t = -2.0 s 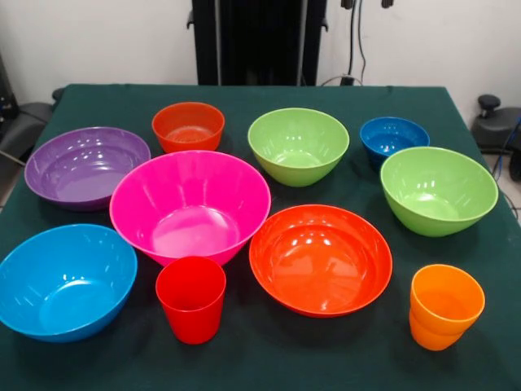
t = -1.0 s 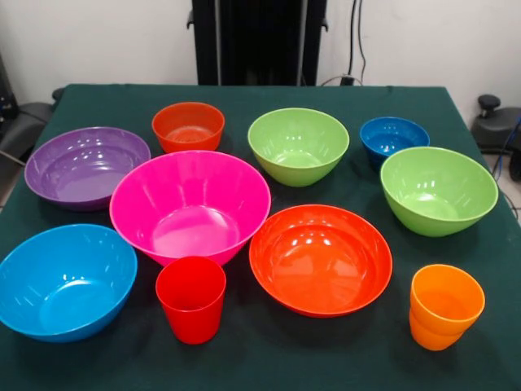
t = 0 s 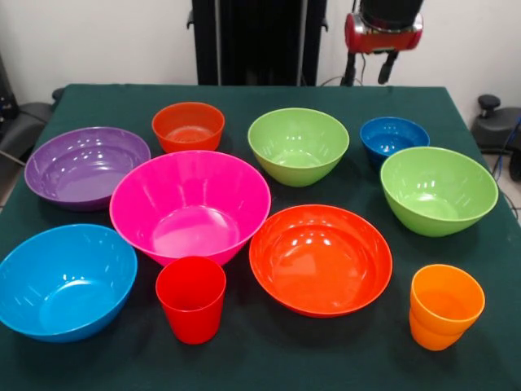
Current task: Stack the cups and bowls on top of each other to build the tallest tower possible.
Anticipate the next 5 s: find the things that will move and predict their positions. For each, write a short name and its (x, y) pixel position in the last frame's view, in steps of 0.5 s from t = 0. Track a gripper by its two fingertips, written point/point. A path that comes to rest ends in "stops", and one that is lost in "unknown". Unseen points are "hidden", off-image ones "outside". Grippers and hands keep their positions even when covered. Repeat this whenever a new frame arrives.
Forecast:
gripper: (381, 81)/(356, 83) (384, 113)/(360, 113) (396, 147)/(372, 146) (404, 153)/(379, 152) (401, 135)/(376, 134) (402, 117)/(376, 115) (403, 140)/(374, 138) (408, 197)/(376, 195) (408, 245)/(376, 244) (408, 258)/(377, 256) (418, 255)/(387, 253)

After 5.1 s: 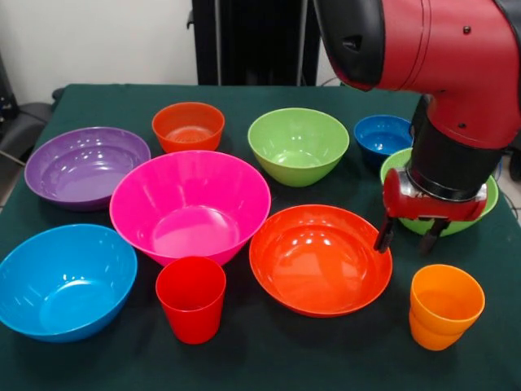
gripper: (422, 256)/(390, 254) (433, 275)/(400, 273) (430, 274)/(396, 272) (438, 278)/(403, 276) (434, 261)/(400, 258) (424, 231)/(391, 228) (423, 231)/(390, 228) (426, 246)/(391, 243) (431, 250)/(395, 246) (451, 259)/(413, 256) (450, 288)/(410, 284)

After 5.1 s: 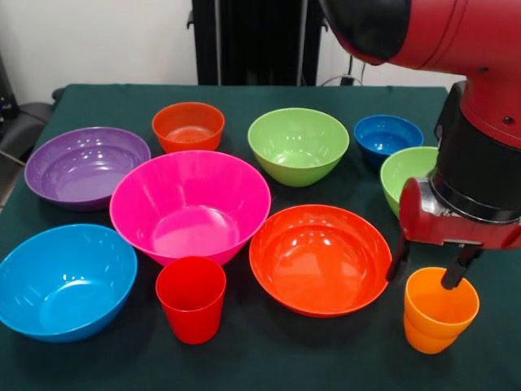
gripper: (448, 290)/(408, 286) (428, 286)/(389, 282) (411, 279)/(374, 274) (410, 281)/(374, 277) (414, 283)/(378, 279) (434, 285)/(398, 281) (459, 291)/(422, 288) (458, 291)/(423, 288) (457, 291)/(421, 288) (460, 297)/(424, 294) (461, 297)/(425, 295)

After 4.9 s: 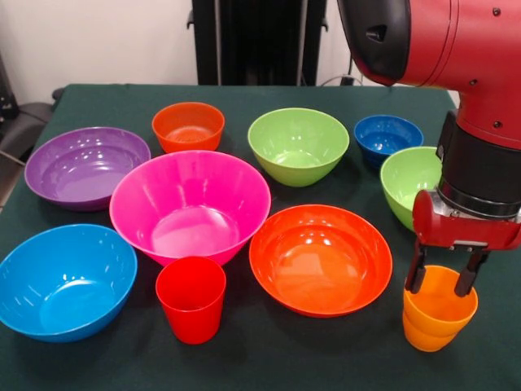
orange cup: (439, 308) (439, 308) (438, 307) (433, 305) (430, 304) (428, 305) (425, 304) (427, 305) (436, 308) (439, 305) (440, 304)
gripper: (461, 297)/(425, 295) (461, 297)/(425, 295) (458, 298)/(422, 295) (454, 299)/(418, 296) (450, 300)/(414, 297) (448, 299)/(412, 295) (441, 292)/(406, 289) (444, 286)/(408, 283) (461, 301)/(424, 299) (466, 304)/(429, 302) (464, 297)/(428, 295)

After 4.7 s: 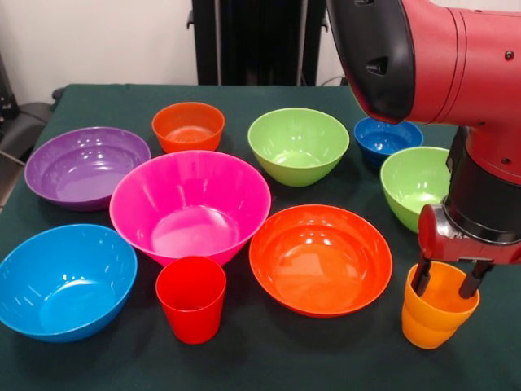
gripper: (465, 300)/(429, 298) (465, 297)/(429, 295) (471, 299)/(435, 298) (477, 302)/(441, 300) (480, 300)/(444, 299) (473, 281)/(436, 279) (468, 266)/(429, 263) (456, 271)/(418, 268) (442, 279)/(404, 275) (433, 282)/(395, 278) (421, 275)/(384, 270)

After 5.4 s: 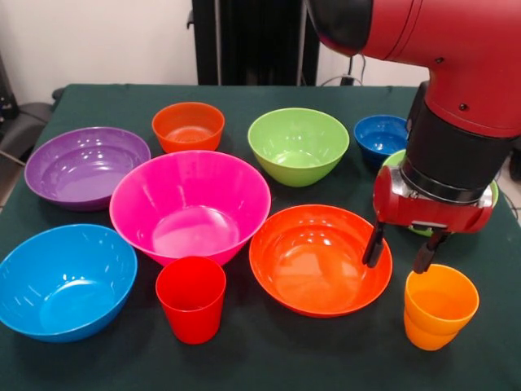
orange cup: (440, 306) (440, 306) (440, 306) (438, 305) (431, 305) (434, 311) (439, 319) (443, 328) (446, 331) stops
gripper: (419, 273)/(382, 269) (419, 276)/(383, 272) (426, 283)/(389, 278) (418, 282)/(382, 278) (407, 272)/(372, 268) (413, 270)/(378, 266) (428, 277)/(393, 274) (439, 290)/(403, 287) (446, 312)/(409, 308) (454, 323)/(417, 320) (443, 326)/(408, 322)

